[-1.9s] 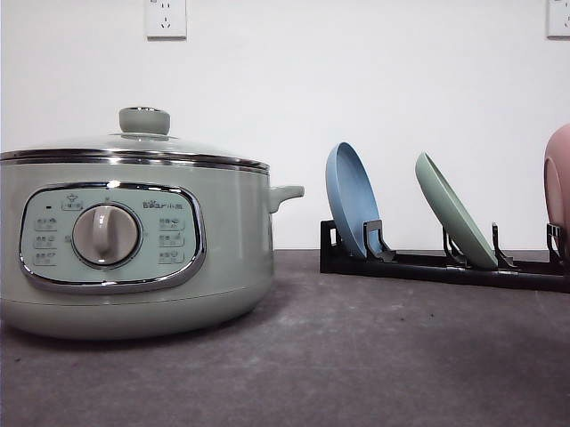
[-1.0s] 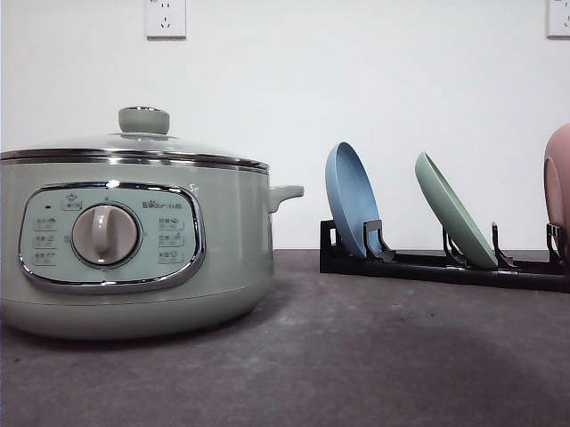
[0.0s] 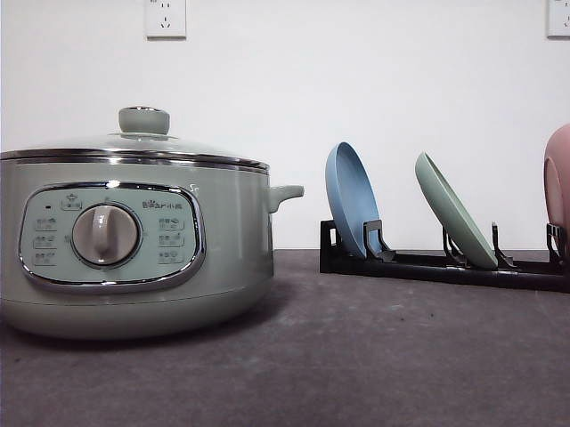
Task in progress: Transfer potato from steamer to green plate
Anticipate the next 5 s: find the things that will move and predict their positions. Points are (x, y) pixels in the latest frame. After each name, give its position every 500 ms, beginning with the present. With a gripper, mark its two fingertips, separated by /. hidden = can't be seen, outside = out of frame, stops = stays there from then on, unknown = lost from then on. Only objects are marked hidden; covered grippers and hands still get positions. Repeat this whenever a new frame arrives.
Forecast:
green plate: (456, 212) (456, 212) (456, 212) (456, 212) (456, 212) (456, 212) (456, 212) (457, 212) (449, 157) (460, 90) (487, 67)
robot's right gripper: outside outside outside outside (437, 40)/(475, 60) (408, 132)/(438, 144) (416, 171)/(425, 174) (420, 172)/(420, 172) (409, 112)/(409, 112) (417, 17)/(417, 17) (421, 11)/(421, 11)

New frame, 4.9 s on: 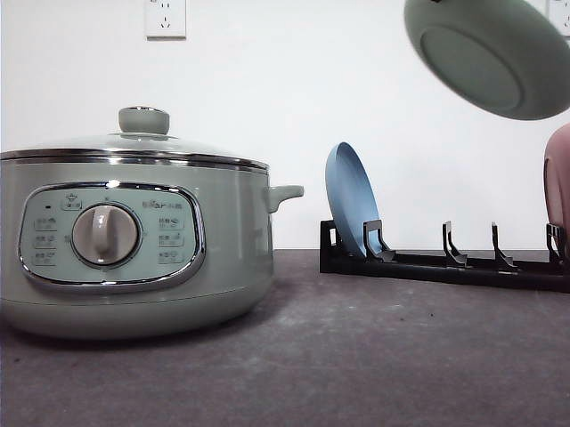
green plate: (493, 52) (467, 127) (448, 250) (443, 292) (441, 314) (439, 336) stops
robot's left gripper: outside outside outside outside outside outside outside outside outside (99, 28)/outside (154, 128)/(194, 114)
robot's right gripper: outside (402, 117)/(402, 117) (372, 255)/(372, 255) (373, 365)/(374, 363) (349, 391)/(374, 360) (326, 190)/(355, 186) outside outside stops

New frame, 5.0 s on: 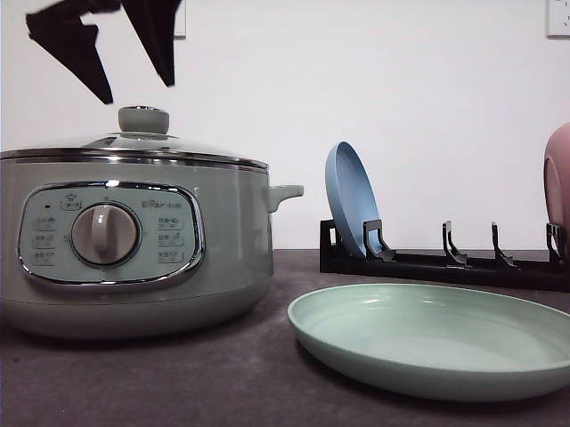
glass steamer lid: (134, 145) (134, 145) (134, 145) (126, 136) (105, 114) (84, 91) (45, 78) (0, 69) stops
robot's left gripper: (154, 128)/(194, 114) (164, 160)/(203, 151) (176, 158)/(200, 152) (181, 155)/(187, 154) (184, 153)/(184, 153) (152, 103)/(152, 103) (60, 58)/(60, 58) (3, 63)/(3, 63) (1, 63)/(2, 63) outside outside
robot's right gripper: outside outside outside outside outside outside outside outside outside/(268, 5) (133, 44)/(178, 77) (119, 157)/(167, 171)

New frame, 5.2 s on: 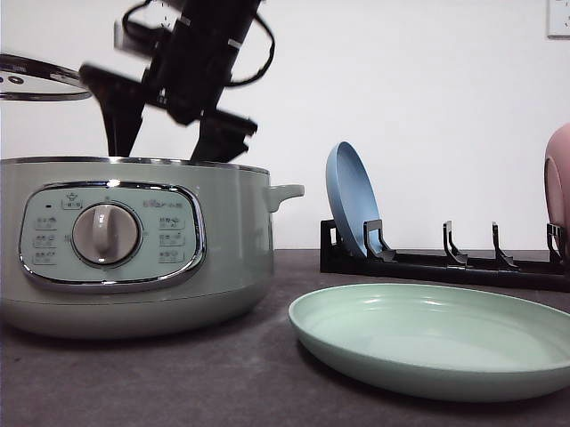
glass steamer lid: (0, 70) (0, 70) (0, 70) (0, 70) (0, 69) (3, 66) (10, 61) (22, 57) (39, 53) (71, 46) (103, 69)
orange-brown potato: hidden hidden hidden hidden (215, 71) (322, 34) (417, 115) (443, 238) (442, 304) (436, 310) (431, 310)
robot's left gripper: outside outside outside outside outside (19, 62)/(19, 62) (44, 59)/(44, 59) (63, 57)/(63, 57) (82, 54)/(82, 54) (114, 46)/(114, 46) (149, 69)/(149, 69)
robot's right gripper: (113, 180)/(162, 191) (109, 218)/(160, 223) (124, 233)/(158, 235) (135, 221)/(154, 223) (194, 40)/(211, 47) (312, 2)/(328, 9) (400, 98)/(418, 104) (415, 230)/(436, 238) (410, 298)/(446, 310) (393, 285)/(456, 306) (398, 102)/(453, 126)

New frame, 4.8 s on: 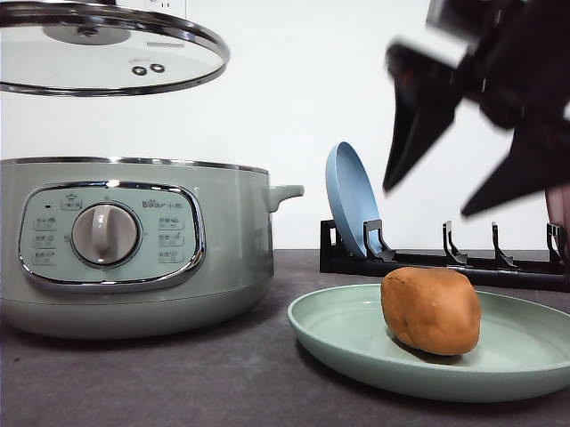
glass steamer lid: (85, 43) (128, 108) (132, 136) (133, 143) stops
robot's left gripper: (130, 45)/(130, 45) (173, 110)/(173, 110) (178, 138)/(178, 138) (180, 152)/(181, 152) (162, 158)/(198, 150) (152, 57)/(187, 35) outside outside outside outside outside
robot's right gripper: (387, 176)/(444, 199) (416, 28)/(470, 55) (433, 22)/(489, 48) (434, 22)/(489, 48) (437, 27)/(492, 52) (417, 18)/(468, 53) (402, 3)/(449, 56) (415, 16)/(461, 68) (440, 44)/(440, 44) stops

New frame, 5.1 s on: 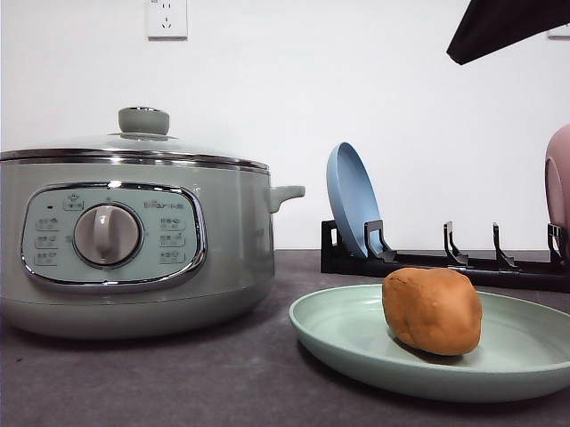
robot's right gripper: (438, 42)/(438, 42) (438, 42)/(438, 42) (438, 42)/(438, 42) (438, 42)/(438, 42) (438, 42)/(438, 42) (438, 42)/(438, 42) (442, 41)/(442, 41) outside outside outside outside

